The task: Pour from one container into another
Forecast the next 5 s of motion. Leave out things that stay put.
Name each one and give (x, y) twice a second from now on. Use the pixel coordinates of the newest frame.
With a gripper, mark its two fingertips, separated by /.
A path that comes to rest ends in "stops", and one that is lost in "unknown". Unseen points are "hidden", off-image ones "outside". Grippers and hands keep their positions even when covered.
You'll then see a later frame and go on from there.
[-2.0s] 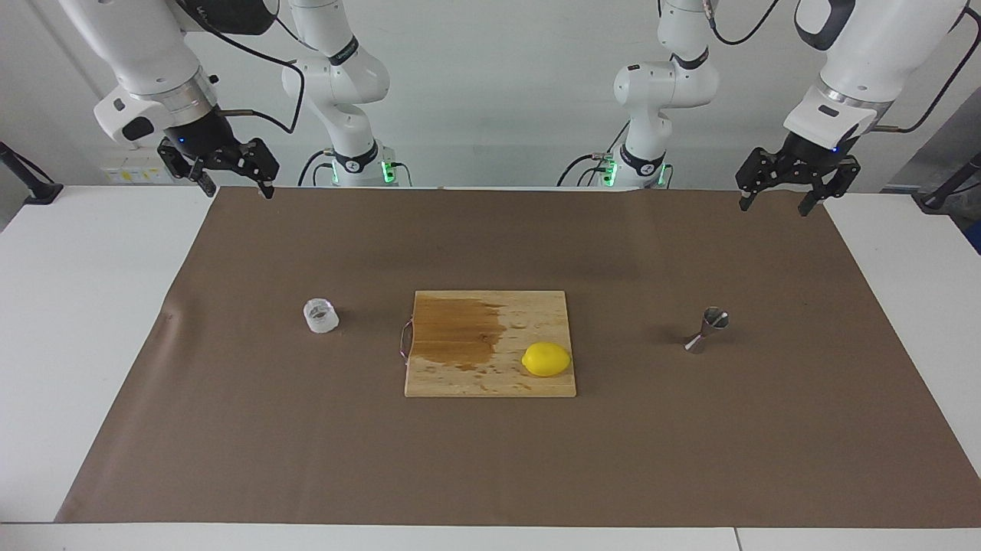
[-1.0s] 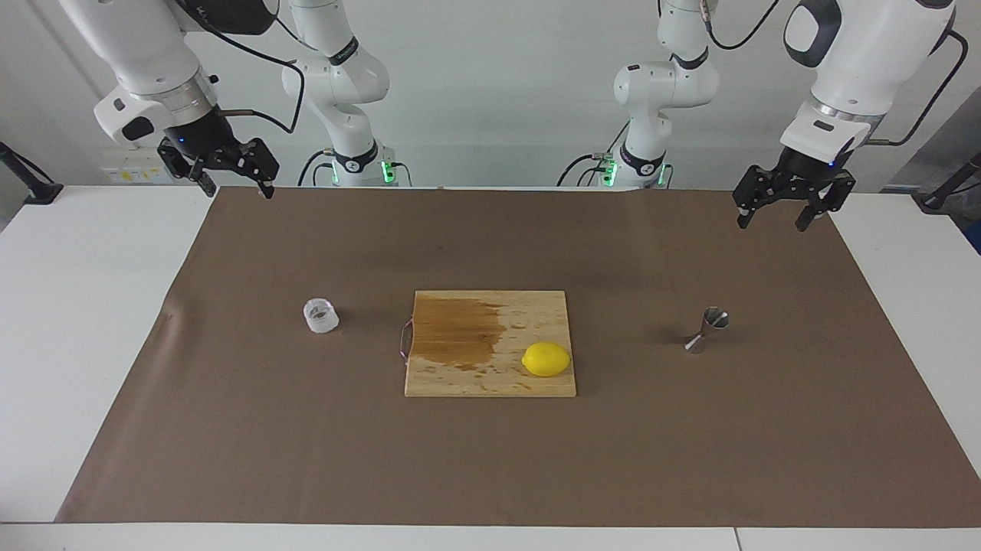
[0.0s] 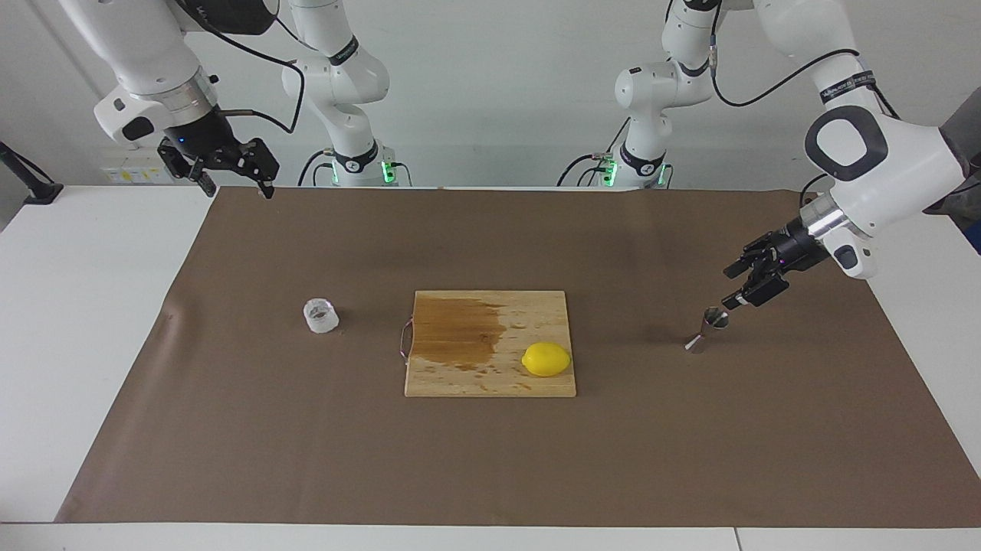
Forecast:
robot's left gripper: (729, 305)/(729, 277) (752, 325)/(720, 292) (754, 327)/(716, 296) (746, 330)/(707, 300) (740, 332)/(701, 302) (739, 332)/(700, 303) (736, 333)/(697, 303) stops

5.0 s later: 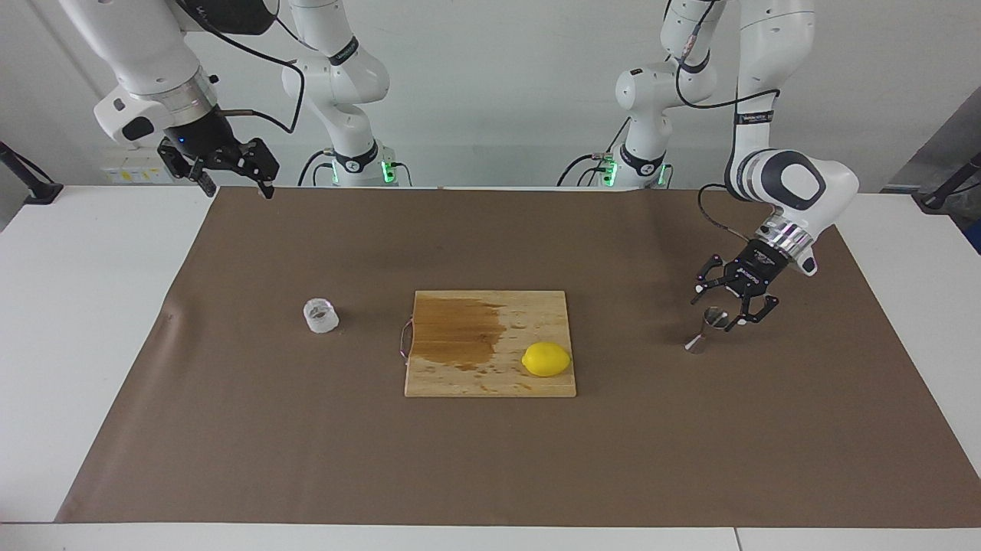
metal jigger: (707, 329) (707, 329) (707, 329) (706, 329) (705, 329) (702, 330) (684, 328) (605, 314) (510, 302) (451, 305) (448, 322)
robot's left gripper: (728, 331)/(697, 307) (732, 332)/(699, 307) (726, 333)/(693, 309) (726, 334)/(694, 309) (724, 333)/(697, 313) (720, 332)/(699, 316) (711, 331)/(689, 314) (622, 315)/(603, 294) (517, 302)/(499, 283) (450, 309)/(434, 292) (457, 326)/(440, 308)

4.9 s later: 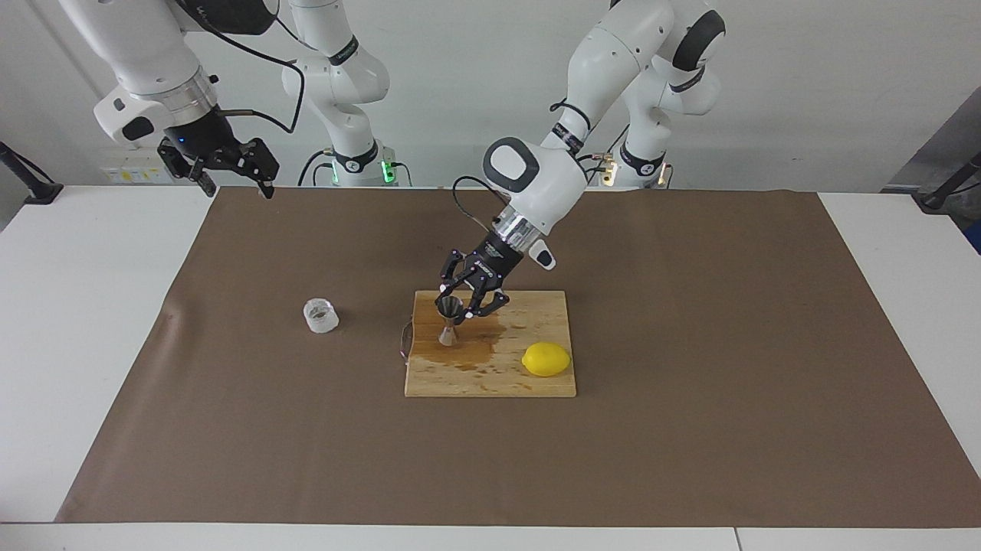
robot's left gripper: (455, 325)/(439, 308) (457, 325)/(440, 309) (457, 327)/(440, 311) (469, 330)/(437, 300) (462, 316)/(431, 285) (492, 327)/(479, 291) (540, 326)/(543, 294) (608, 327)/(626, 301) (686, 318)/(723, 304) (759, 289)/(807, 282) (750, 231)/(805, 233)
robot's right gripper: (215, 192)/(269, 194) (215, 192)/(269, 194) (210, 192)/(264, 194) (213, 196)/(268, 193) (213, 223)/(264, 200) (226, 263)/(259, 225) (253, 308)/(272, 269) (294, 331)/(306, 293) (313, 338)/(323, 301) (319, 335)/(329, 299) (326, 337)/(334, 309)

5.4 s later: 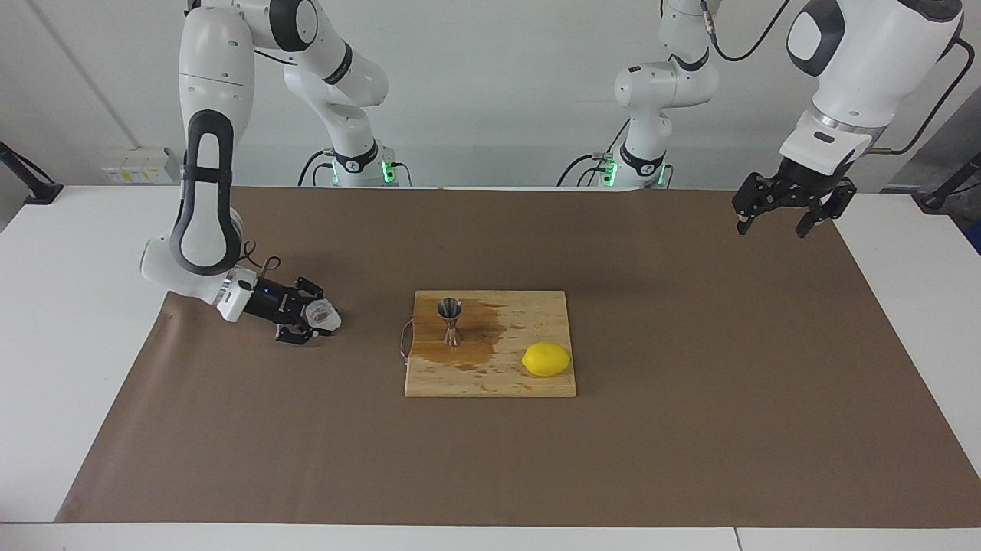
small clear cup: (323, 315) (343, 317) (378, 297) (394, 293) (413, 289) (418, 286) (427, 286) stops
robot's left gripper: (746, 230)/(801, 232) (741, 202)/(795, 204) (742, 201)/(796, 203) (741, 201)/(796, 203) (736, 202)/(790, 204) (745, 203)/(799, 206) (743, 210)/(797, 212) (742, 210)/(796, 212) (741, 201)/(796, 203) stops
robot's right gripper: (331, 334)/(337, 315) (351, 335)/(356, 315) (385, 317)/(391, 295) (414, 313)/(420, 291) (409, 309)/(416, 288) (417, 309)/(426, 289) stops

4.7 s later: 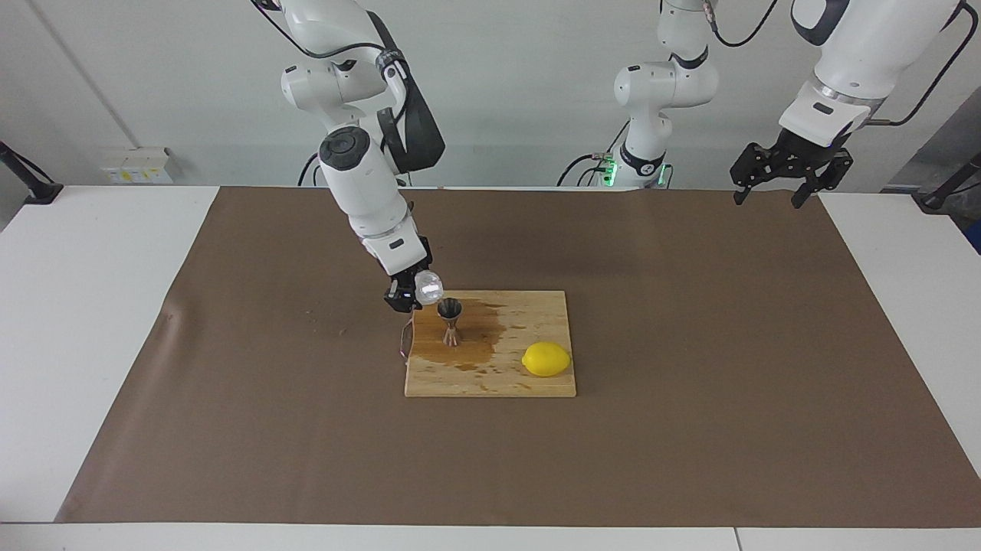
small clear cup: (428, 288) (429, 290) (425, 292) (413, 296) (382, 301) (331, 300) (319, 311) (321, 314) stops
robot's right gripper: (418, 310)/(426, 290) (424, 313)/(432, 293) (423, 316)/(429, 295) (402, 324)/(408, 303) (357, 323)/(364, 303) (334, 325)/(339, 307) (326, 329)/(330, 313) (329, 335)/(333, 318) (323, 342)/(333, 311) (303, 315)/(315, 278) (283, 304)/(305, 266)

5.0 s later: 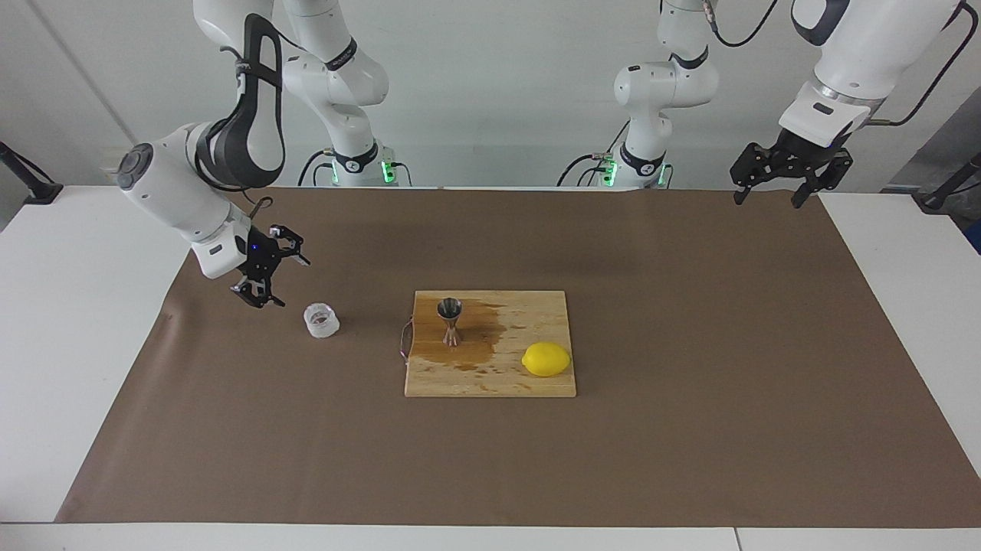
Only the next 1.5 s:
robot's right gripper: (283, 304)/(305, 266) (287, 299)/(322, 269) (297, 276)/(342, 266) (232, 215)/(283, 218)

